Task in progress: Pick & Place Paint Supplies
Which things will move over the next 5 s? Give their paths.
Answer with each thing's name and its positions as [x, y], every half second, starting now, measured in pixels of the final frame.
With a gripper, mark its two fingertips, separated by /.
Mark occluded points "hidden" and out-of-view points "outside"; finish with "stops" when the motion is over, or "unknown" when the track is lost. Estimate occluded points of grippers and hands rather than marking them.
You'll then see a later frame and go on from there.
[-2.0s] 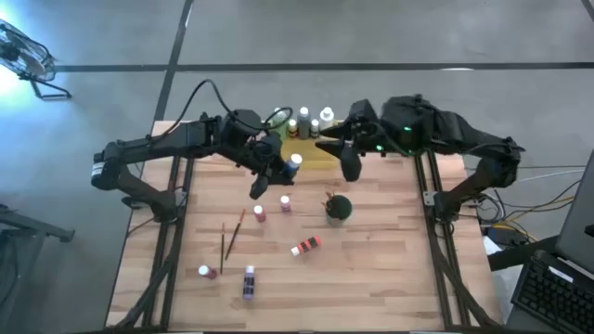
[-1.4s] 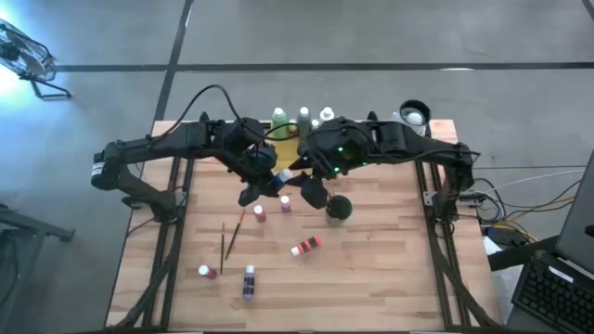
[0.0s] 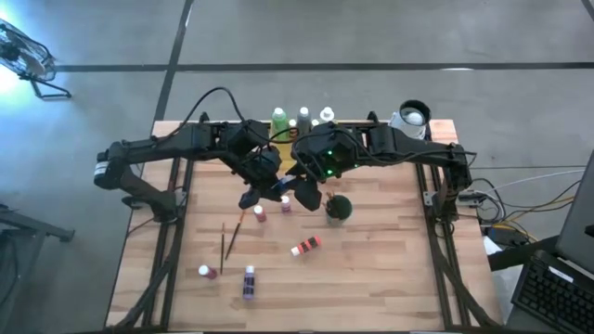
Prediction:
dark blue paint bottle: [282, 183] [282, 183] [282, 184] [288, 183] [296, 181] hidden hidden hidden hidden hidden hidden
robot's left gripper: [283, 193]/[280, 200] [282, 193]/[280, 200] [282, 193]/[280, 200] [282, 192]/[279, 202] [266, 152]/[267, 167] [235, 122]/[241, 137] [223, 112]/[231, 126] stops
robot's right gripper: [285, 186]/[287, 176] [285, 186]/[287, 178] [286, 188]/[287, 180] [286, 187]/[288, 181] [313, 167]/[317, 161] [325, 141]/[330, 136] [325, 136]/[329, 133] [327, 136]/[331, 132] [326, 138]/[330, 134] stops

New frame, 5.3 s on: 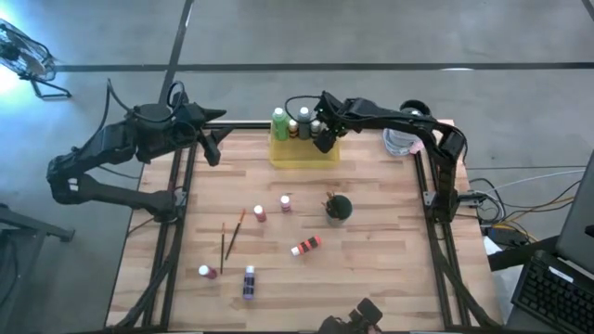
robot's left gripper: [225, 111]/[234, 125] [225, 111]/[234, 125] [225, 111]/[234, 124] [224, 128]/[232, 140] [224, 144]/[231, 156] [223, 155]/[229, 167] [262, 178]/[265, 190] [274, 187]/[275, 199] [280, 190]/[281, 202] [284, 196]/[284, 207] [286, 196]/[286, 208]
robot's right gripper: [326, 135]/[333, 128] [334, 118]/[342, 111] [335, 120]/[340, 114] [326, 142]/[328, 138] [312, 156]/[313, 153] [303, 171]/[305, 165] [309, 164]/[311, 155] [310, 162]/[314, 151] [311, 156]/[316, 145] stops

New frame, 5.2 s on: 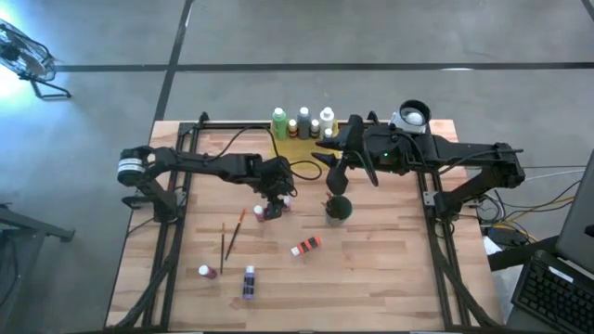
pink paint bottle: [286, 203] [285, 203] [286, 193] [285, 158] [279, 131] [277, 135] hidden hidden hidden hidden hidden
robot's left gripper: [286, 195]/[286, 206] [286, 197]/[286, 203] [285, 193]/[286, 199] [287, 149]/[289, 156] [275, 123]/[278, 128] [274, 132]/[277, 137] [275, 128]/[279, 133] [276, 131]/[280, 136] [276, 132]/[280, 137] [273, 131]/[280, 140] [272, 124]/[279, 134]
robot's right gripper: [313, 153]/[316, 144] [312, 154]/[317, 144] [313, 153]/[317, 145] [350, 137]/[357, 130] [363, 127]/[369, 123] stops

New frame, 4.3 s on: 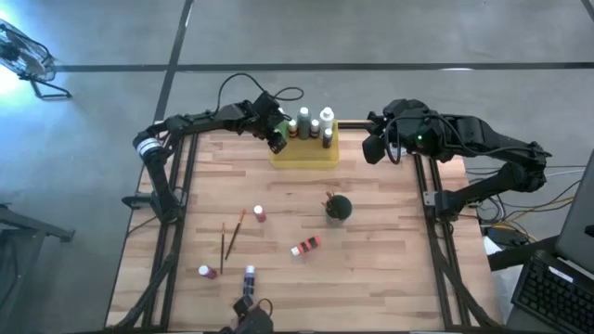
robot's left gripper: [274, 133]/[280, 140] [276, 125]/[284, 134] [258, 123]/[266, 133] [227, 126]/[235, 135] [204, 158]/[214, 164] [212, 198]/[225, 201] [210, 211]/[223, 212] [216, 217]/[228, 218] [219, 221]/[231, 221] [216, 223]/[228, 223] [220, 224]/[226, 224]
robot's right gripper: [364, 124]/[370, 119] [363, 125]/[371, 118] [363, 126]/[371, 119] [362, 126]/[368, 121] [351, 129]/[355, 123] [351, 137]/[355, 128] [356, 141]/[359, 132] [356, 141]/[359, 132] [356, 139]/[360, 130] stops

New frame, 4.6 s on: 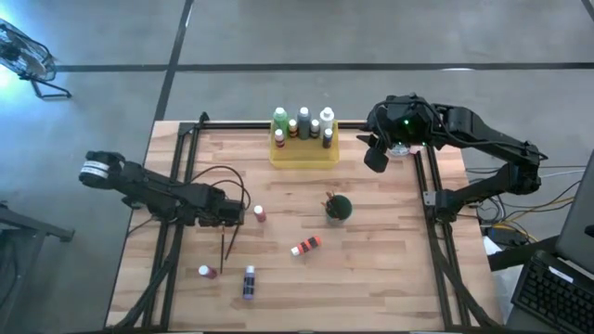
thin paintbrush: [223, 249] [222, 245] [221, 241] [220, 238] [260, 169] [288, 149] [301, 147] [314, 144] [323, 140] [334, 135] [347, 152]
robot's left gripper: [216, 223]/[228, 223] [221, 224]/[226, 224] [228, 224]/[228, 224] [227, 210]/[227, 210] [259, 149]/[259, 149] [284, 130]/[284, 130] [312, 130]/[312, 130] [317, 128]/[317, 128] [316, 129]/[316, 129] [300, 113]/[303, 124] [269, 87]/[275, 100]
robot's right gripper: [357, 137]/[359, 131] [357, 136]/[359, 131] [357, 138]/[360, 130] [350, 135]/[352, 128] [329, 140]/[329, 135] [313, 147]/[312, 138] [312, 145]/[310, 134] [311, 142]/[311, 135] [311, 137]/[311, 137] [326, 124]/[326, 123] [341, 146]/[341, 145]

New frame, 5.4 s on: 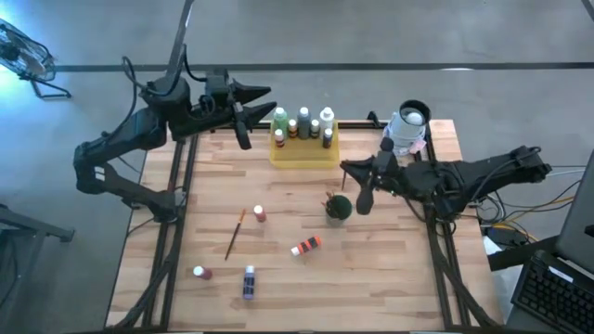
thin paintbrush: [345, 174] [344, 188] [341, 194] [337, 200] [334, 205] stops
robot's left gripper: [269, 88]/[275, 101] [269, 88]/[275, 101] [269, 88]/[275, 101] [269, 88]/[275, 101] [268, 88]/[274, 101] [268, 88]/[274, 101] [265, 89]/[271, 101] [254, 127]/[260, 137] [239, 178]/[244, 189] [245, 208]/[249, 218] [250, 208]/[251, 219]
robot's right gripper: [341, 163]/[341, 163] [342, 178]/[342, 178] [337, 193]/[337, 193] [333, 198]/[333, 198] [329, 202]/[329, 202] [330, 203]/[332, 198] [335, 181]/[338, 171] [339, 169]/[341, 160] [339, 158]/[343, 148] [336, 154]/[341, 143] [337, 151]/[341, 142]

